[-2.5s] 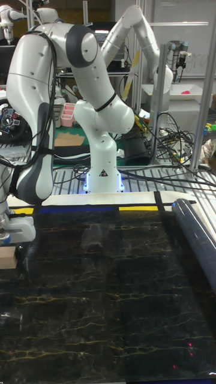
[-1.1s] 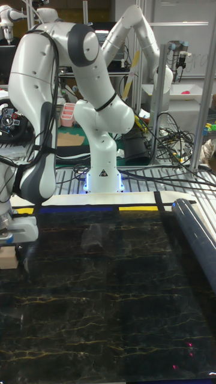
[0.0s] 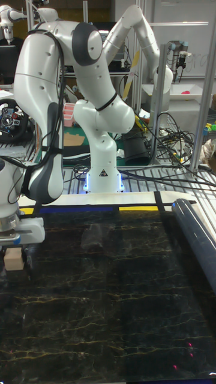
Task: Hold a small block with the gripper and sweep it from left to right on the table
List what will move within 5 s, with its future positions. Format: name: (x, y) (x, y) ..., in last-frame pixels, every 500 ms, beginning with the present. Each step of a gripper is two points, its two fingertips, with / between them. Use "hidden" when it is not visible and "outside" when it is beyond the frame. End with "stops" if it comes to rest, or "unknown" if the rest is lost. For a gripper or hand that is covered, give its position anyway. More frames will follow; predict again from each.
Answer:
small wooden block: (14, 259) (15, 259) (27, 257) (38, 256) (32, 257) (24, 259) (20, 260) (28, 259) (36, 257) (41, 254) (37, 255)
robot gripper: (4, 261)/(24, 259) (5, 261)/(25, 259) (17, 259)/(37, 258) (29, 257)/(49, 256) (22, 259)/(43, 258) (14, 260)/(35, 259) (11, 261)/(31, 260) (18, 260)/(39, 259) (26, 258)/(46, 257) (31, 255)/(52, 255) (27, 256)/(48, 255)

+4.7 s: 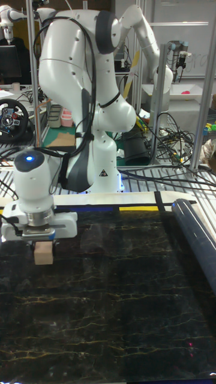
small wooden block: (44, 253) (30, 257) (14, 262) (24, 263) (32, 263) (36, 263) (40, 263) (49, 261) (55, 258) (61, 255) (58, 255)
robot gripper: (34, 254)/(54, 253) (21, 258)/(41, 257) (4, 264)/(25, 262) (14, 264)/(35, 263) (22, 264)/(43, 263) (26, 264)/(46, 263) (30, 264)/(51, 263) (39, 262)/(59, 262) (45, 260)/(66, 259) (51, 257)/(71, 256) (48, 257)/(69, 256)

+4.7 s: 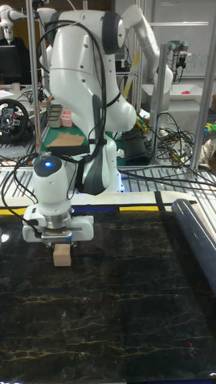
small wooden block: (62, 255) (56, 255) (49, 256) (44, 257) (45, 257) (48, 257) (53, 259) (56, 259) (57, 260) (59, 260) (62, 259)
robot gripper: (52, 256)/(72, 256) (46, 257)/(66, 256) (40, 258)/(60, 257) (35, 258)/(55, 257) (35, 258)/(56, 257) (38, 259)/(59, 258) (43, 260)/(63, 259) (47, 260)/(66, 260) (47, 261)/(67, 261) (49, 261)/(69, 261) (53, 261)/(72, 260)

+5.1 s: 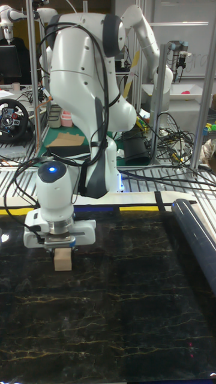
small wooden block: (63, 259) (75, 258) (84, 256) (89, 255) (88, 255) (86, 255) (88, 257) (90, 258) (92, 259) (97, 260) (109, 257)
robot gripper: (53, 261)/(73, 260) (65, 259)/(84, 259) (74, 257)/(93, 257) (79, 256)/(99, 256) (78, 256)/(97, 256) (77, 256)/(96, 256) (78, 258)/(98, 258) (80, 260)/(99, 259) (83, 261)/(102, 260) (87, 261)/(106, 260) (100, 258)/(119, 258)

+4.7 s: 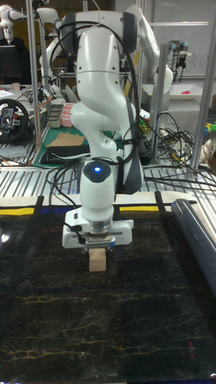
small wooden block: (98, 260) (117, 255) (132, 251) (130, 249) (117, 255) (104, 261) (102, 263) (104, 264) (105, 265) (107, 265) (112, 263)
robot gripper: (88, 261)/(107, 261) (107, 256)/(127, 256) (123, 252)/(142, 252) (120, 251)/(140, 250) (107, 257)/(127, 256) (94, 263)/(114, 262) (92, 265)/(112, 264) (94, 266)/(114, 265) (96, 266)/(115, 266) (97, 266)/(117, 265) (102, 265)/(122, 264)

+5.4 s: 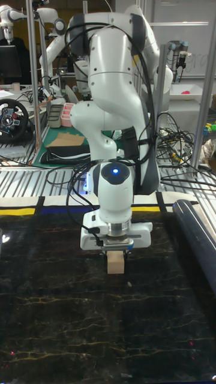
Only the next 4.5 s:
small wooden block: (116, 262) (120, 255) (124, 248) (121, 248) (119, 249) (121, 251) (123, 253) (124, 254) stops
robot gripper: (106, 264)/(126, 263) (110, 257)/(130, 256) (114, 250)/(133, 249) (111, 250)/(131, 249) (109, 250)/(129, 250) (111, 253)/(131, 252) (113, 255)/(133, 254) (115, 256)/(134, 255) stops

